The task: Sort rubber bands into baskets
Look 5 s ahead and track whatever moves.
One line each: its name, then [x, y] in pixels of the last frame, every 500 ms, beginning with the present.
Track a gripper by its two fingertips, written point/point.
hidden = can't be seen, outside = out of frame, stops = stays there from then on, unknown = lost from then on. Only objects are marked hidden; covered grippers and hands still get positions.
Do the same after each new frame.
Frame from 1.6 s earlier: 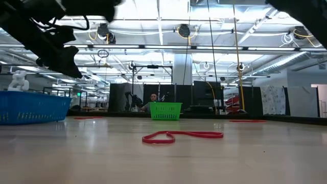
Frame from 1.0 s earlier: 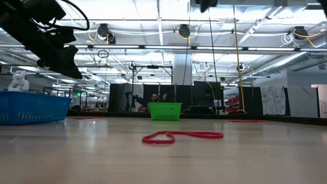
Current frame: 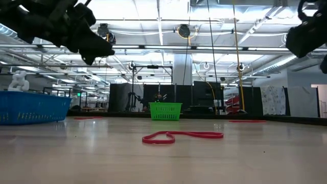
red rubber band: hidden hidden hidden hidden hidden hidden hidden [263, 43] [178, 39] [113, 28] [97, 20]
robot's left gripper: [114, 52]/[111, 47] [117, 36]/[112, 29] [117, 36]/[113, 30] [117, 37]/[112, 31] [116, 40]/[112, 33] [117, 40]/[113, 34] [108, 62]/[106, 59] [99, 64]/[100, 63] [93, 69]/[96, 69] [94, 19]/[83, 11] outside
robot's right gripper: outside outside outside outside outside outside outside [304, 62]/[304, 62] [164, 3]/[164, 3] [95, 3]/[95, 3] outside

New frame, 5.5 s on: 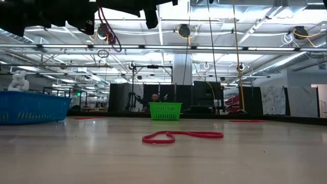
red rubber band: [108, 27] [103, 30] [93, 29] [82, 28] [49, 13] hidden hidden hidden hidden hidden hidden
robot's left gripper: [98, 4]/outside outside outside outside outside outside outside outside outside outside outside
robot's right gripper: [100, 2]/[100, 2] [102, 10]/[102, 10] [102, 10]/[102, 10] [103, 15]/[107, 19] [139, 32]/[141, 37] [155, 43]/[155, 46] [153, 41]/[153, 45] [153, 41]/[153, 45] [151, 39]/[151, 43] stops

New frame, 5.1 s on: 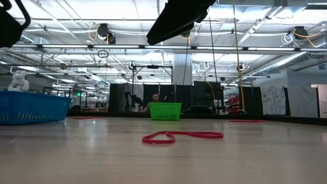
red rubber band: [88, 118] [88, 118] [88, 118] [88, 118] [88, 118] [88, 118] [99, 118] [101, 118] [95, 109] [72, 62] [43, 27]
robot's left gripper: outside outside outside [34, 62]/[31, 58] [84, 84]/[87, 84] [88, 112]/[93, 113] [92, 117]/[96, 117] [94, 117]/[98, 117] [94, 108]/[94, 108] [70, 54]/[70, 54] [32, 5]/[32, 5]
robot's right gripper: [151, 39]/[150, 43] [151, 39]/[151, 43] [151, 39]/[151, 43] [156, 43]/[155, 46] [218, 63]/[210, 66] [220, 62]/[210, 65] [217, 62]/[207, 64] [216, 61]/[206, 64] [216, 61]/[206, 64] [215, 61]/[206, 64] [209, 56]/[200, 60]

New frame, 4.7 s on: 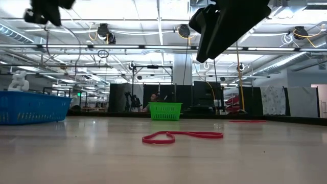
red rubber band: [62, 43] [30, 16] [34, 11] hidden hidden hidden hidden hidden hidden hidden hidden
robot's left gripper: [59, 28]/[59, 28] [24, 8]/[24, 8] outside outside outside outside outside [116, 54]/[111, 48] [178, 97]/[179, 95] [183, 123]/[184, 123] [180, 126]/[181, 126]
robot's right gripper: [210, 57]/[201, 61] [209, 56]/[200, 60] [211, 55]/[203, 60] [214, 51]/[205, 57] [212, 50]/[203, 56] [211, 49]/[203, 55] [214, 53]/[206, 58] [235, 70]/[229, 72] [227, 61]/[223, 60] [230, 60]/[226, 60] [230, 60]/[226, 60]

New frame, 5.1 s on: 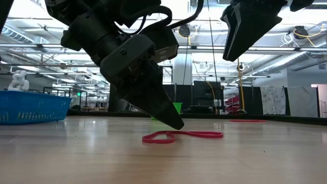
red rubber band: [181, 136] [181, 136] [177, 136] [116, 44] hidden hidden hidden hidden hidden hidden hidden
robot's left gripper: [179, 126]/[181, 127] [172, 137]/[174, 138] [166, 143]/[166, 143] [129, 44]/[129, 44] outside outside outside outside outside [94, 61]/[90, 61] [125, 14]/[121, 11]
robot's right gripper: [230, 60]/[226, 60] [230, 60]/[226, 60] [230, 60]/[226, 60] [231, 61]/[227, 60] [229, 60]/[225, 59] [228, 59]/[224, 59] [228, 59]/[223, 59] [228, 59]/[223, 59] [224, 62]/[220, 62] [242, 72]/[241, 73] [242, 100]/[242, 99]

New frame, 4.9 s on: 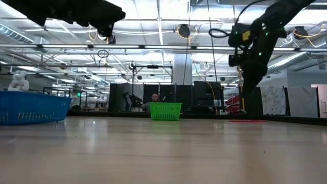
red rubber band: [247, 121] [247, 121] [247, 121] [248, 121] [248, 121] [242, 116] [218, 96] [206, 84] [198, 73] stops
robot's left gripper: [124, 14]/[120, 10] [130, 9]/[126, 6] [130, 10]/[125, 6] [127, 7]/[122, 4] [127, 7]/[122, 4] [127, 8]/[122, 4] [145, 19]/[140, 16] [172, 22]/[168, 21] [189, 42]/[192, 47] [187, 51]/[192, 54] [188, 52]/[191, 54]
robot's right gripper: [244, 97]/[244, 97] [242, 114]/[242, 115] [245, 121]/[245, 121] [248, 127]/[248, 127] [250, 122]/[250, 122] [245, 115]/[245, 115] [218, 87]/[218, 87] [197, 62]/[197, 62] [192, 55]/[192, 55] [190, 51]/[190, 51] [190, 52]/[190, 52]

